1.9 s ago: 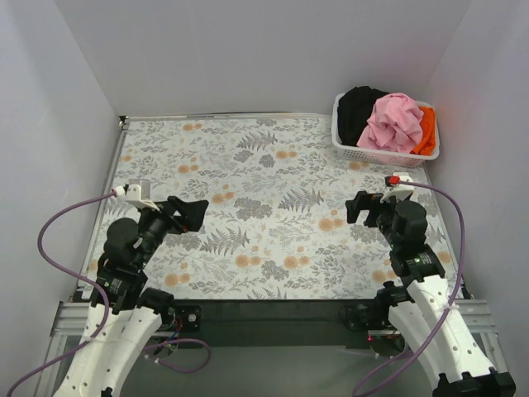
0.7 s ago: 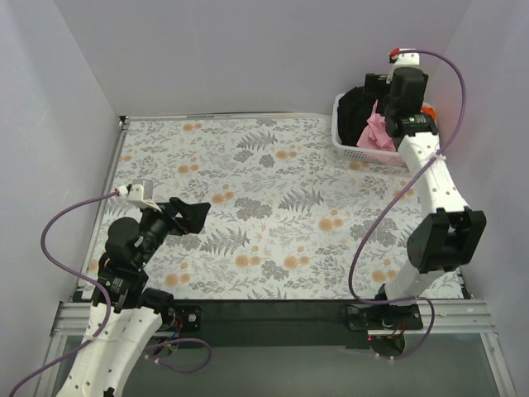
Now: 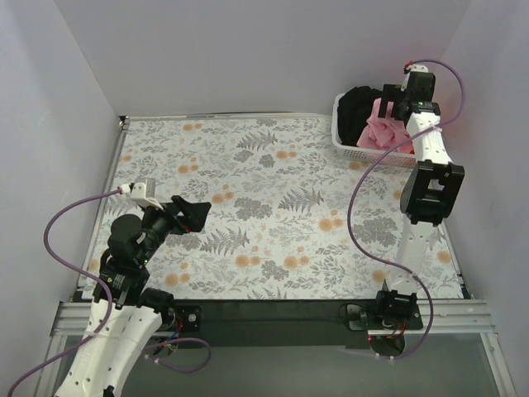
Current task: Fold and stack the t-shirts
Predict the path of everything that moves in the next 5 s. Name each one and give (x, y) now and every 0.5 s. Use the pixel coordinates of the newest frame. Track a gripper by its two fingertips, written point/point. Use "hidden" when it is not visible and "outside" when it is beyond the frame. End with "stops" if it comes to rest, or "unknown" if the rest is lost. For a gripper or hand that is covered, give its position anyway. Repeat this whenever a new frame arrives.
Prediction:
pink t-shirt: (391, 126) (383, 118) (350, 126) (300, 185) (295, 225) (295, 225) (295, 225) (295, 225) (295, 225) (297, 224) (307, 220)
robot's left gripper: (184, 202)/(211, 202) (183, 203)/(210, 203) (184, 203)/(210, 203) (184, 204)/(211, 204) (182, 203)/(209, 201) (198, 202)/(220, 197) (229, 208)/(252, 205) (238, 209)/(260, 209) (237, 210)/(260, 210) (240, 210)/(263, 213) (250, 209)/(271, 216)
robot's right gripper: (385, 112)/(414, 115) (385, 119)/(387, 119) (350, 74)/(353, 74) (299, 157)/(302, 156) (278, 236)/(303, 217) (304, 207)/(334, 197) (320, 199)/(348, 197) (322, 204)/(338, 203) (322, 203)/(333, 202) (324, 206)/(326, 205) (356, 174)/(358, 174)

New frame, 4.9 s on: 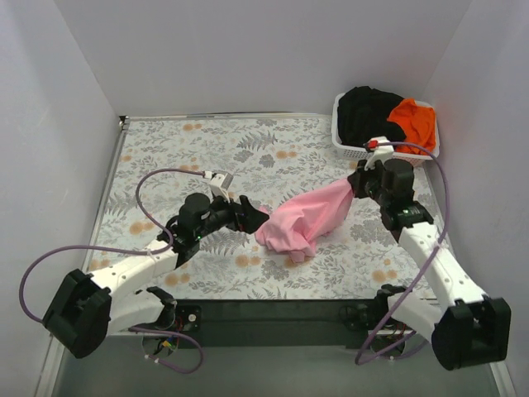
pink t-shirt: (304, 220) (316, 217) (328, 215) (330, 213) (317, 211) (305, 210) (295, 213) (289, 224) (288, 226) (288, 226) (284, 216)
robot's left gripper: (249, 209)/(269, 216) (263, 205)/(284, 210) (279, 205)/(297, 210) (289, 205)/(300, 208) (299, 210)/(301, 211) (264, 163)/(267, 164) (208, 184)/(211, 183) (196, 198)/(226, 189) (228, 204)/(255, 206) (236, 211)/(255, 214) (241, 216)/(248, 217)
robot's right gripper: (348, 177)/(351, 176) (378, 174)/(381, 174) (379, 173)/(382, 173) (379, 172)/(382, 172) (378, 173)/(381, 172) (375, 173)/(378, 173) (367, 181)/(370, 181) (369, 190)/(371, 190) stops

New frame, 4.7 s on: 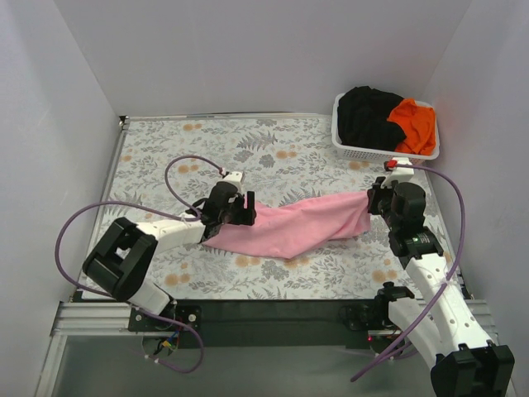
pink t-shirt: (288, 226) (281, 210) (275, 194) (256, 200) (229, 220) (218, 228) (217, 228) (217, 228) (217, 228) (215, 228) (238, 211)
robot's left gripper: (236, 211)/(255, 214) (242, 214)/(245, 214) (222, 178)/(226, 178) (198, 177)/(201, 176) (203, 184)/(206, 184) (199, 190)/(202, 190) (199, 192)/(202, 192) (198, 193)/(201, 193) (197, 193)/(200, 193) (194, 194)/(197, 194) (190, 195)/(193, 194)
robot's right gripper: (368, 190)/(371, 190) (367, 191)/(370, 191) (369, 184)/(372, 184) (386, 153)/(389, 153) (349, 184)/(352, 183) (277, 236)/(284, 231) (235, 238)/(248, 228) (227, 240)/(239, 232) (230, 243)/(239, 236) (236, 240)/(237, 239) (281, 176)/(283, 175)

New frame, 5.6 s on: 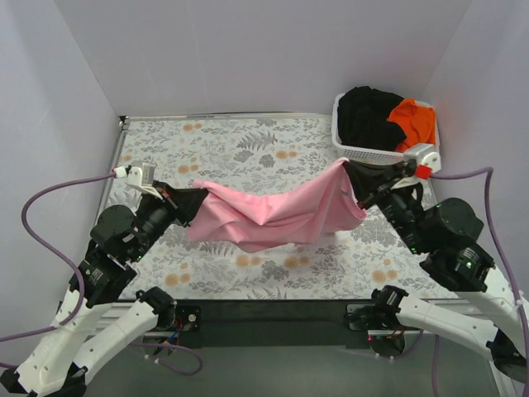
pink t-shirt: (282, 213) (295, 199) (292, 192) (293, 185) (293, 181) (293, 181) (293, 183) (293, 182) (294, 177) (294, 171) (297, 183)
robot's left gripper: (205, 188)/(208, 189) (225, 194)/(228, 194) (225, 189)/(228, 189) (203, 172)/(231, 167) (210, 202)/(237, 196) (208, 205)/(234, 199) (213, 200)/(230, 196) (216, 184)/(218, 183) (206, 174)/(209, 174) (208, 165)/(211, 165) (191, 173)/(194, 173)
robot's right gripper: (342, 160)/(345, 159) (338, 122)/(341, 121) (324, 129)/(326, 129) (324, 120)/(327, 119) (324, 122)/(326, 122) (325, 125)/(327, 125) (326, 128)/(329, 128) (335, 135)/(338, 135) (376, 129)/(379, 129) (362, 125)/(365, 125) (385, 120)/(388, 119)

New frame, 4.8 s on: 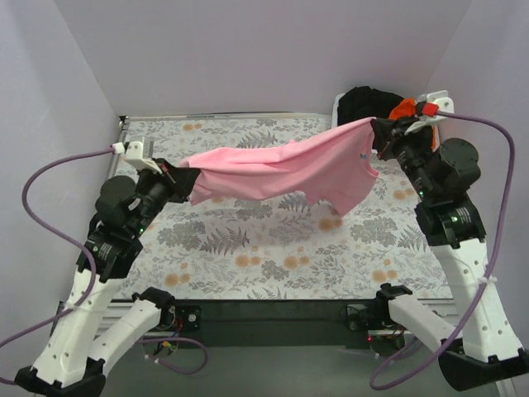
pink t-shirt: (294, 168) (300, 206) (295, 243) (292, 229) (291, 224) (290, 223) (287, 224) (274, 228) (274, 236) stops
robot's left gripper: (197, 168)/(200, 168) (184, 186)/(187, 187) (220, 209)/(222, 208) (217, 195)/(224, 194) (208, 181)/(237, 176) (222, 213)/(247, 208) (218, 206)/(243, 200) (211, 194)/(236, 186) (193, 170)/(220, 162) (201, 185)/(228, 178) (246, 207)/(272, 207)
robot's right gripper: (372, 119)/(375, 118) (396, 139)/(399, 137) (349, 163)/(351, 162) (342, 148)/(345, 148) (329, 155)/(359, 152) (278, 219)/(301, 207) (265, 240)/(286, 226) (253, 251)/(273, 236) (241, 264)/(261, 244) (264, 246)/(287, 231) (297, 217)/(323, 212)

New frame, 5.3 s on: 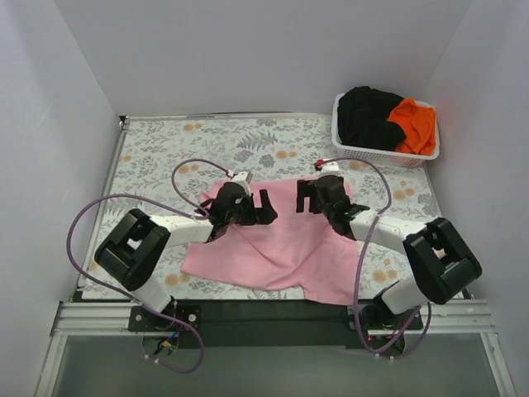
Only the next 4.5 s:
pink t-shirt: (274, 236) (277, 232) (272, 222) (273, 220) (269, 222) (265, 225) (266, 229) (269, 231) stops
robot's left gripper: (253, 215)/(277, 215) (251, 210)/(277, 209) (231, 203)/(258, 201) (234, 186)/(262, 185) (234, 189)/(261, 189) (228, 187)/(255, 187) (226, 189)/(254, 189) (233, 194)/(261, 195) (237, 199)/(264, 199) (236, 201)/(264, 201)
robot's right gripper: (298, 199)/(323, 196) (289, 188)/(312, 187) (270, 174)/(291, 171) (282, 165)/(307, 159) (292, 213)/(317, 207) (276, 232)/(301, 223) (292, 243)/(319, 238) (301, 158)/(329, 156) (298, 158)/(320, 155) (295, 164)/(313, 162)

